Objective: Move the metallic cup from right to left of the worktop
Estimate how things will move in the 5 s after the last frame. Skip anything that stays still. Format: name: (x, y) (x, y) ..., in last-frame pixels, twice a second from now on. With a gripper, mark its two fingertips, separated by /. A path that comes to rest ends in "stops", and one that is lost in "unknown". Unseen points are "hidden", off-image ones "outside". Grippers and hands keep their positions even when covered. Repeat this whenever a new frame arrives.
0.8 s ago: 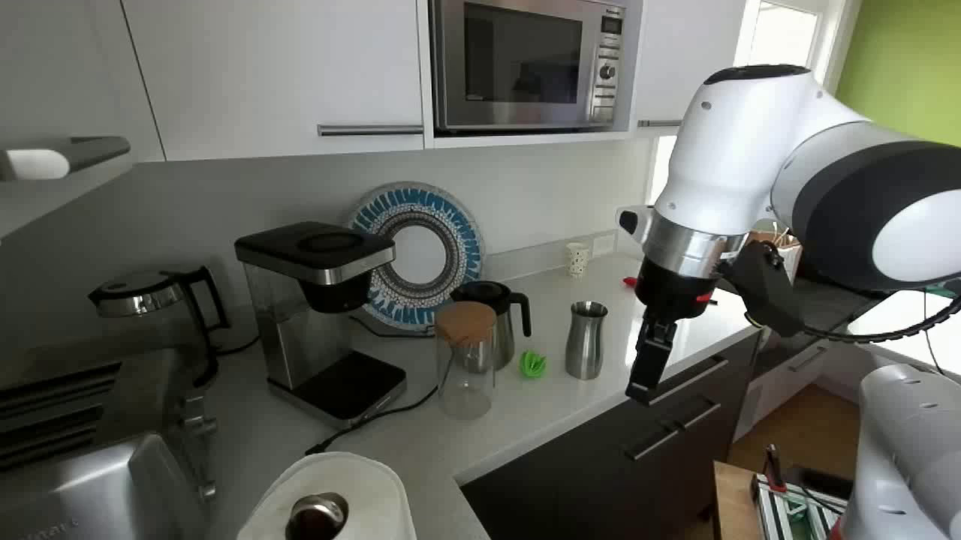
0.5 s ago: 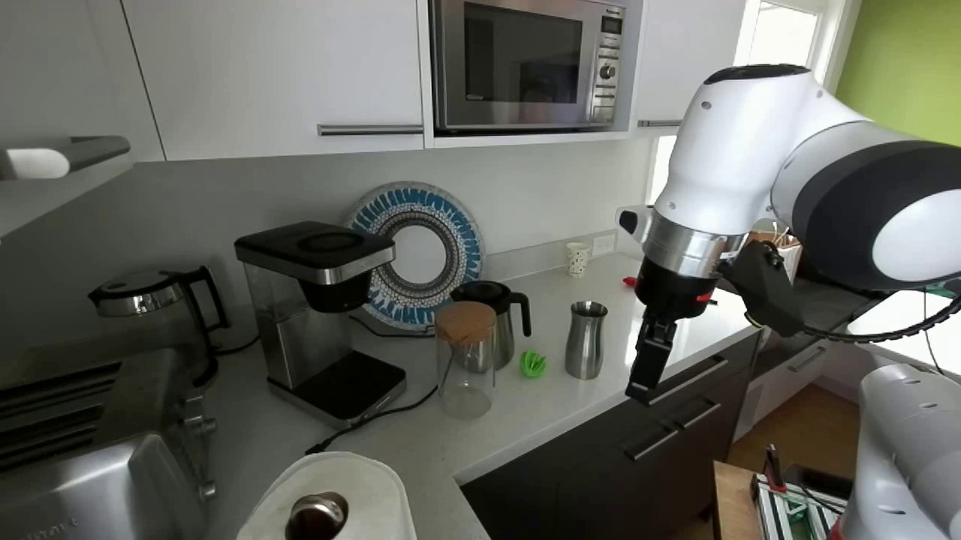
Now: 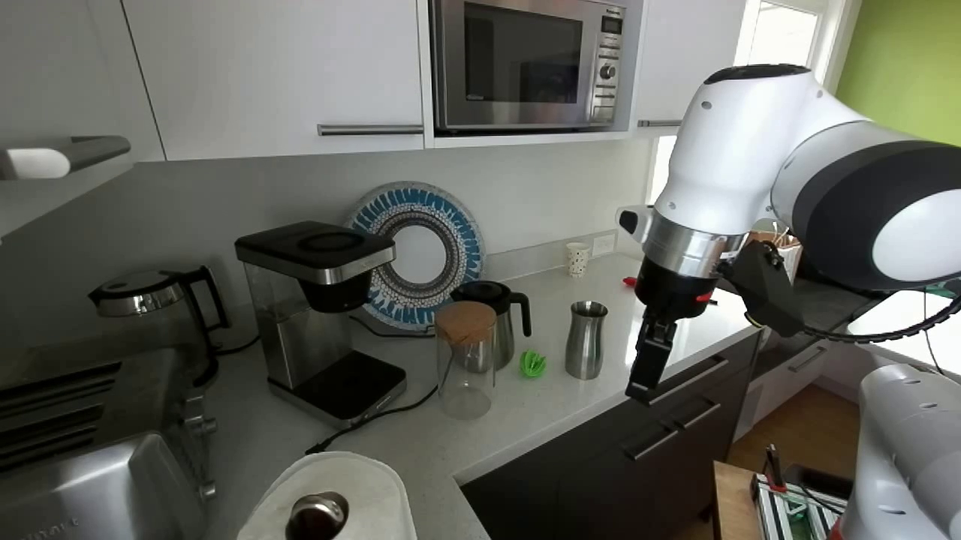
gripper: (642, 350)/(633, 394) (642, 350)/(633, 394) (642, 350)/(633, 394) (646, 292)/(623, 318) (640, 274)/(627, 291) (627, 282)/(615, 297) (618, 284)/(610, 302) (605, 309)/(600, 330) (596, 319)/(595, 339) (588, 326)/(588, 334) (588, 324)/(588, 325)

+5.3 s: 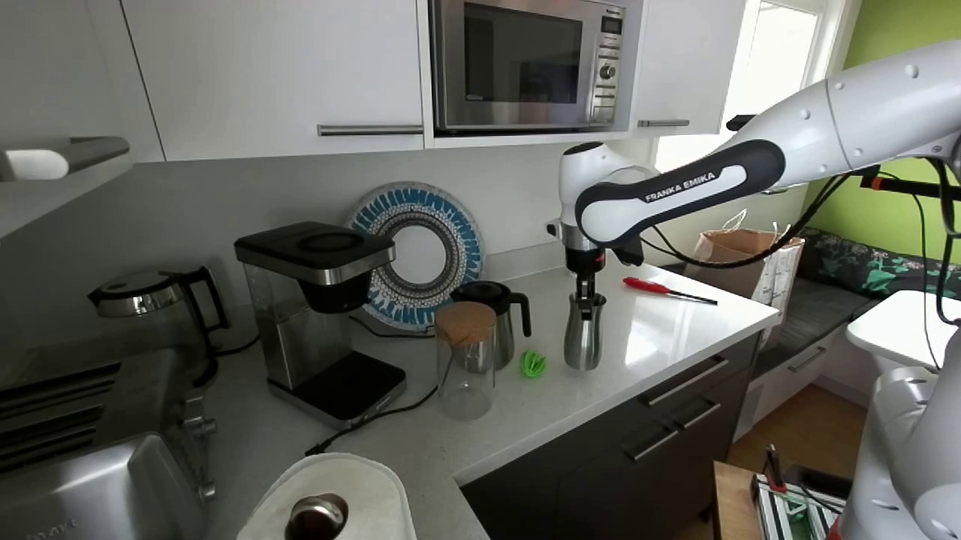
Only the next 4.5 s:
metallic cup: (584, 332) (593, 336) (562, 342) (529, 349) (495, 355) (416, 365) (406, 382) (382, 427) (348, 454) (338, 464)
gripper: (588, 317)/(588, 318) (604, 318)/(605, 319) (610, 326)/(612, 328) (595, 336)/(597, 338) (514, 339)/(516, 341) (430, 346)/(432, 348) (423, 362)/(425, 365) (394, 412)/(396, 414) (363, 438)/(364, 441) (354, 448)/(358, 456)

